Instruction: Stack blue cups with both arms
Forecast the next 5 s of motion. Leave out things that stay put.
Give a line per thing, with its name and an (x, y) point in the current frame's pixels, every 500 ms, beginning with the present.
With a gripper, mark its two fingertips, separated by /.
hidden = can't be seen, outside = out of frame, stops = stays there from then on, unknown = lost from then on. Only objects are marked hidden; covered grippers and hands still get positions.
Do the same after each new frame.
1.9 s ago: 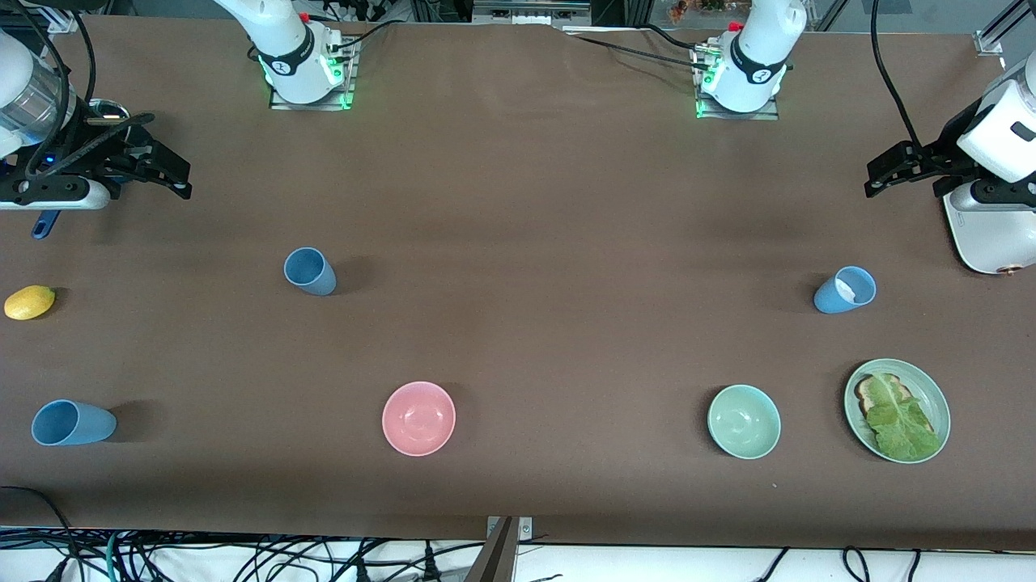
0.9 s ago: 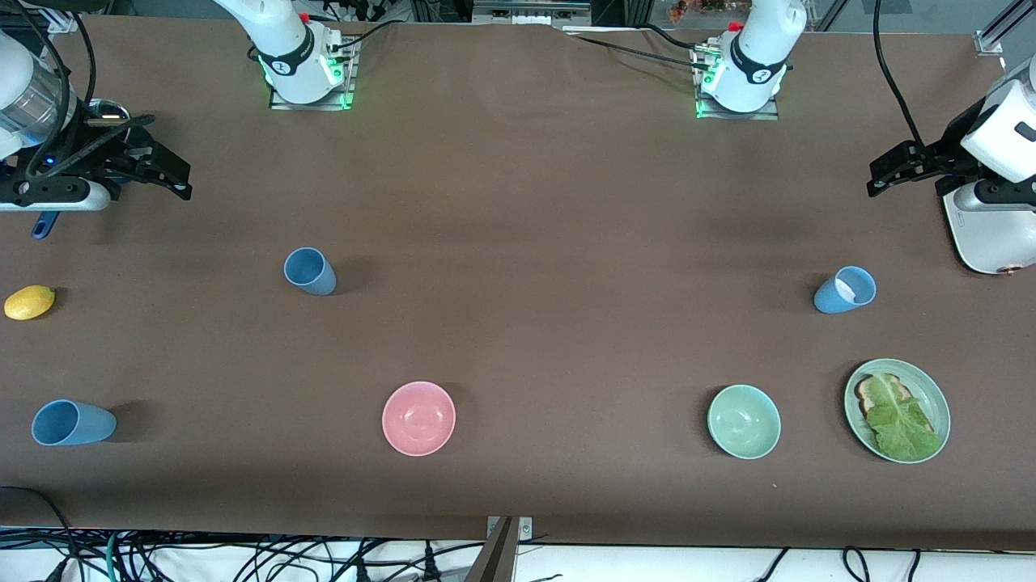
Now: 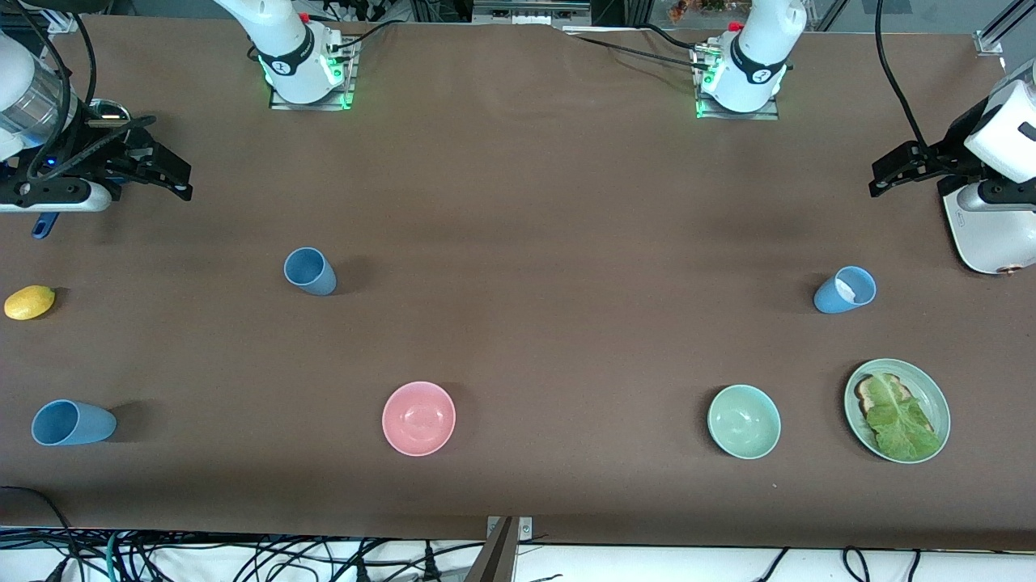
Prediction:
blue cup with white interior patch: (845, 291) (845, 291) (845, 291) (845, 291) (845, 291) (845, 291) (845, 291) (845, 291) (843, 293) (819, 293) (693, 282)
robot's left gripper: (874, 190)/(938, 189) (875, 190)/(938, 189) (876, 190)/(940, 189) (902, 208)/(963, 204) (926, 253)/(982, 253) (894, 279)/(945, 281) (857, 289)/(901, 292) (857, 293)/(875, 294) (863, 295)/(866, 295) (849, 293)/(852, 293) (710, 278)/(713, 278)

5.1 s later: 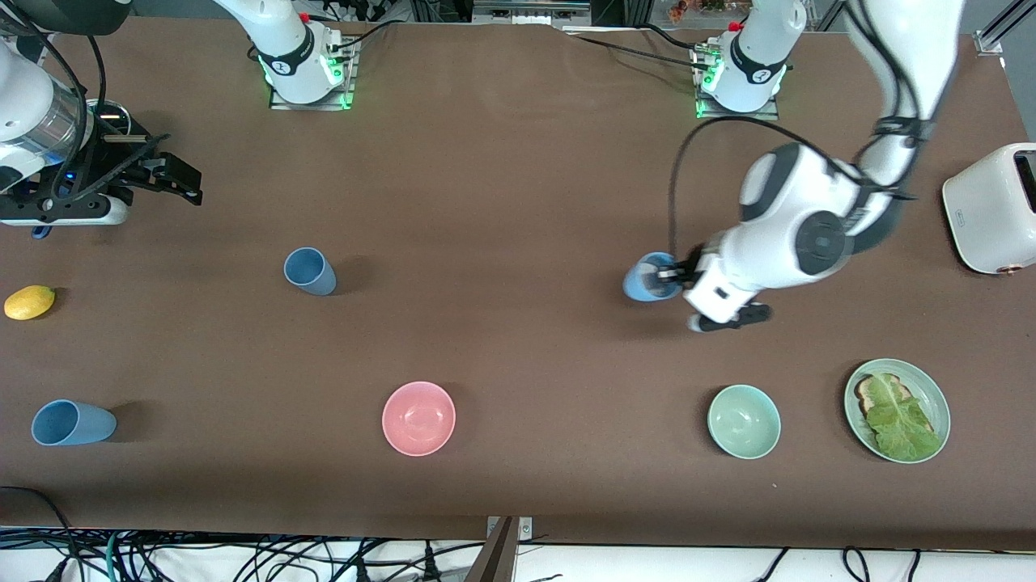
blue cup with white interior patch: (652, 278) (526, 278) (519, 276) (512, 274) stops
robot's left gripper: (669, 275)/(672, 275) (539, 272)/(541, 271) (521, 270)/(525, 268) (515, 268)/(546, 255) (575, 260)/(619, 240) (709, 284)/(762, 275) (808, 258)/(865, 262) (875, 233)/(937, 243) (935, 199)/(1004, 202) (909, 196)/(974, 200) (877, 190)/(942, 192)
robot's right gripper: (134, 199)/(197, 199) (134, 199)/(197, 199) (134, 199)/(197, 199) (135, 200)/(198, 199) (165, 230)/(223, 229) (209, 256)/(260, 255) (237, 272)/(283, 271) (257, 277)/(294, 276) (273, 276)/(289, 276) (294, 274)/(296, 274) (287, 264)/(289, 264)

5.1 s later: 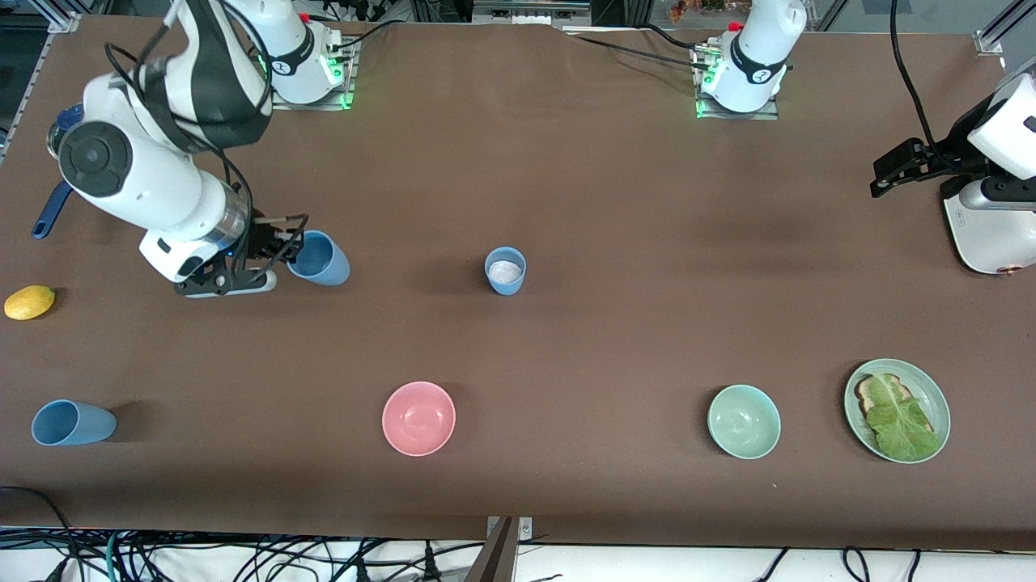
plain blue cup: (319, 259) (395, 233) (443, 239) (486, 251) (509, 258) stops
robot's right gripper: (288, 258)/(290, 258) (361, 232)/(363, 232) (451, 222)/(453, 223) (486, 241)/(488, 242) (485, 243)/(487, 244) (482, 245)/(484, 245) (476, 244)/(489, 246) (462, 243)/(501, 252) (382, 269)/(436, 279) (246, 242)/(307, 245) (134, 200)/(197, 199)

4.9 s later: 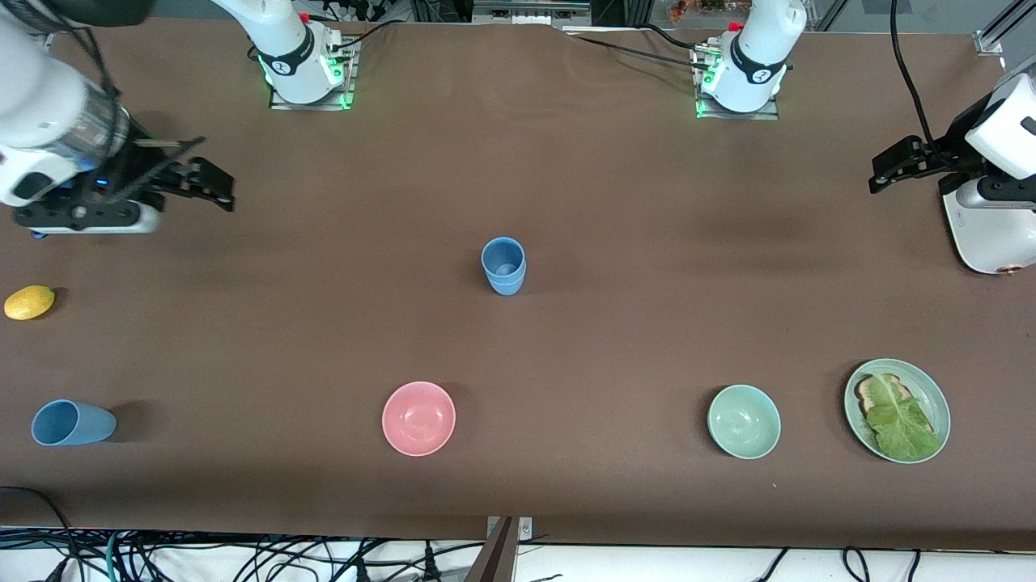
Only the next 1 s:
robot's right gripper: (166, 206)/(230, 206) (106, 186)/(171, 186) (103, 183)/(167, 184)

